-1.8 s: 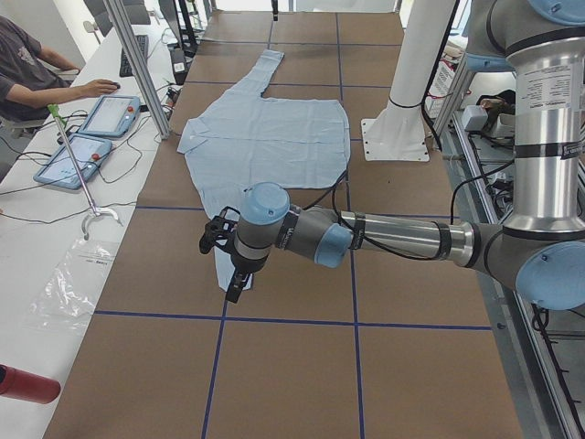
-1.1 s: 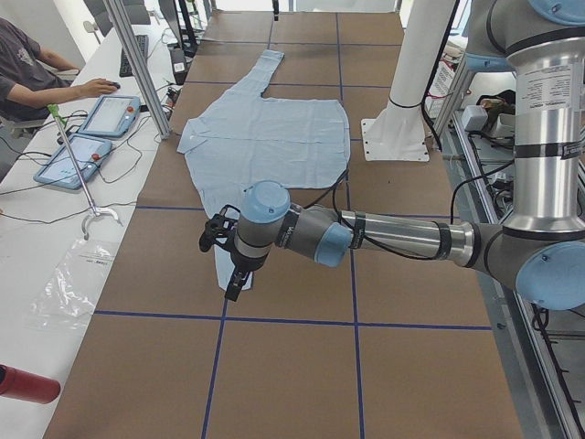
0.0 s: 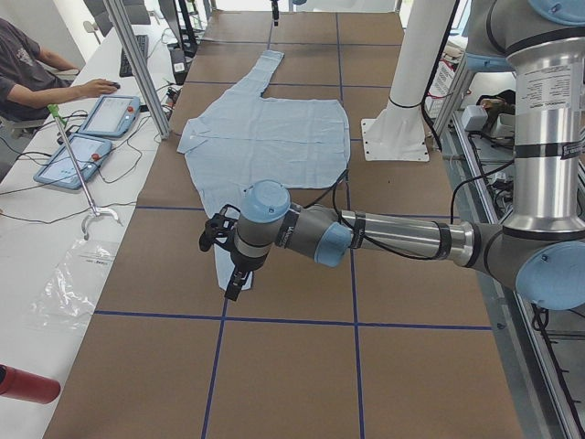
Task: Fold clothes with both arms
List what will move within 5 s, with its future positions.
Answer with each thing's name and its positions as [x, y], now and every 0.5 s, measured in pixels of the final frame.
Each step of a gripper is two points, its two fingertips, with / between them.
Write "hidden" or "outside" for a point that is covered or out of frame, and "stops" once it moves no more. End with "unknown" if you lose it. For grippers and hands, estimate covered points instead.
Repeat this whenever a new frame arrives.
robot's left gripper: [233, 295]/[247, 266] [233, 295]/[247, 266] [233, 295]/[247, 265] [232, 294]/[247, 264] [232, 293]/[246, 264] [232, 292]/[246, 263] [231, 290]/[246, 261] [231, 287]/[246, 259] [231, 287]/[246, 258] [230, 284]/[246, 256] [235, 281]/[251, 253]
robot's right gripper: [277, 27]/[275, 20] [272, 40]/[273, 33] [268, 49]/[269, 42] [265, 53]/[266, 46] [266, 54]/[267, 47] [267, 54]/[268, 49] [268, 53]/[268, 53] [264, 50]/[264, 50] [257, 54]/[257, 54] [243, 75]/[243, 75] [231, 107]/[231, 107]

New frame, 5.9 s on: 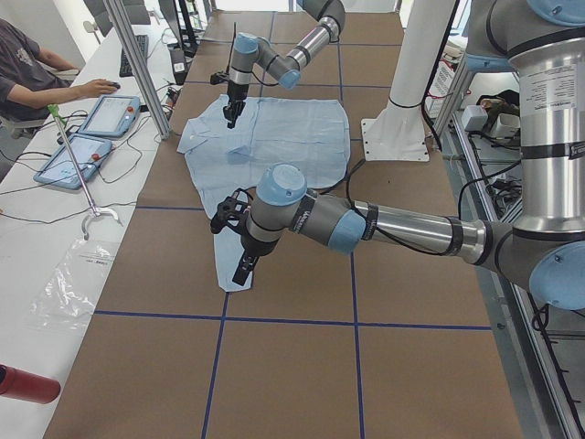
light blue long-sleeved shirt: [261, 156] [261, 156] [261, 156] [261, 156] [261, 156] [261, 156] [261, 155] [261, 152] [263, 148] [265, 144] [265, 143]
robot's left gripper: [239, 280]/[254, 252] [236, 277]/[252, 251] [228, 286]/[239, 259] [225, 283]/[234, 261] [225, 291]/[232, 273] [226, 294]/[232, 278] [229, 286]/[229, 285] [220, 246]/[220, 246] [237, 162]/[237, 161] [252, 115]/[252, 115] [257, 104]/[256, 104]
robot's right gripper: [230, 129]/[232, 128] [228, 130]/[238, 124] [247, 105]/[258, 100] [258, 87]/[267, 81] [261, 82]/[269, 76] [261, 82]/[269, 76] [261, 81]/[269, 75] [262, 77]/[270, 71] [265, 66]/[271, 59] [266, 60]/[271, 51] [267, 57]/[272, 48]

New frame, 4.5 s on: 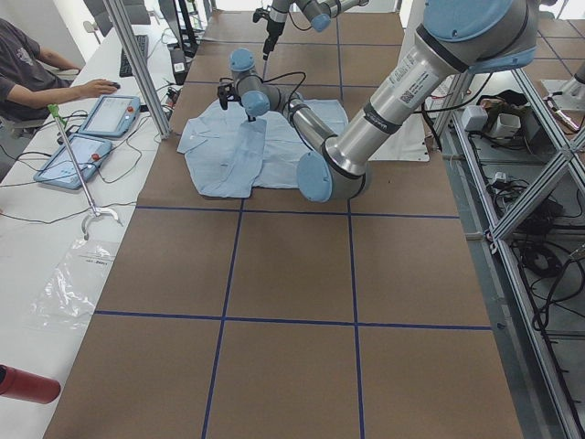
robot's left gripper: [252, 114]/[252, 114] [257, 104]/[257, 103] [260, 101]/[260, 100] [263, 98]/[261, 89] [272, 110]/[269, 94] [272, 117]/[270, 100] stops
robot's right gripper: [266, 59]/[271, 51] [267, 57]/[272, 48] [268, 56]/[273, 48] [278, 61]/[283, 54] [310, 88]/[316, 80] [332, 102]/[339, 95] [334, 103]/[341, 96] [335, 104]/[341, 98] [337, 105]/[342, 100] [339, 103]/[339, 103] [337, 104]/[338, 103]

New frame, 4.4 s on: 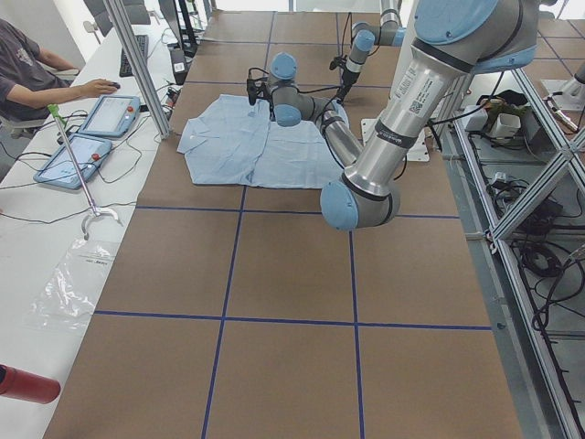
robot's left gripper: [271, 118]/[269, 101] [272, 120]/[270, 102] [272, 121]/[270, 103] [272, 122]/[270, 104] [272, 122]/[270, 104] [279, 135]/[277, 118] [313, 173]/[310, 157] [336, 187]/[331, 173] [343, 186]/[339, 177] [344, 177]/[343, 177] [347, 186]/[343, 179]

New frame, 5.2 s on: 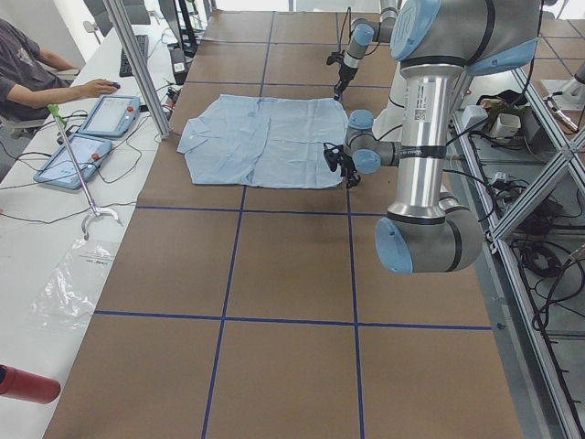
light blue long-sleeved shirt: [266, 143] [266, 143] [266, 143] [266, 143] [268, 140] [270, 138] [269, 136] [257, 137] [245, 137] stops
robot's left gripper: [346, 188]/[341, 177] [338, 187]/[334, 177] [337, 187]/[334, 179] [336, 181]/[336, 181] [338, 171]/[338, 171] [347, 165]/[347, 165] [344, 154]/[344, 153] [283, 147]/[283, 147] [238, 150]/[238, 150] [212, 161]/[212, 161] [196, 168]/[196, 168]
robot's right gripper: [335, 101]/[335, 101] [335, 100]/[335, 100] [335, 100]/[335, 100] [335, 101]/[335, 101] [337, 99]/[337, 99] [347, 88]/[347, 88] [343, 81]/[343, 81] [306, 65]/[306, 65] [271, 53]/[271, 53] [245, 67]/[245, 67] [237, 79]/[237, 79]

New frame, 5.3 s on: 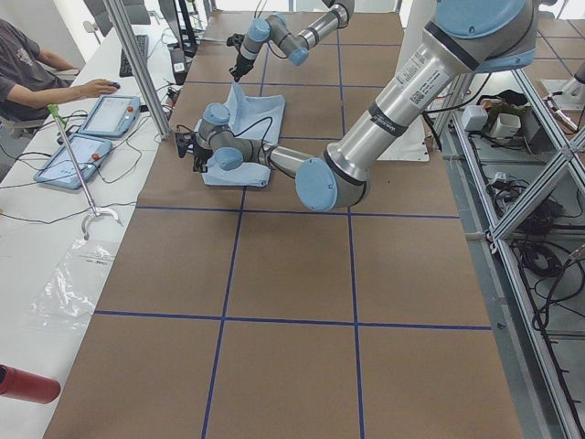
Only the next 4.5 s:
light blue long-sleeved shirt: [242, 139] [241, 140] [241, 141] [240, 142] [240, 142] [240, 142] [255, 137] [274, 132] [289, 129] [302, 126]
robot's left gripper: [197, 171]/[197, 170] [200, 174]/[199, 170] [203, 177]/[201, 170] [203, 177]/[202, 170] [203, 177]/[202, 170] [204, 176]/[202, 169] [225, 168]/[224, 160] [252, 161]/[250, 153] [273, 167]/[270, 158] [287, 169]/[282, 159]
robot's right gripper: [237, 82]/[237, 82] [231, 86]/[237, 84] [249, 88]/[263, 84] [272, 95]/[284, 91] [273, 99]/[285, 95] [278, 99]/[279, 98] [292, 94]/[292, 94] [335, 98]/[335, 98] [367, 103]/[367, 103] [369, 105]/[372, 102]

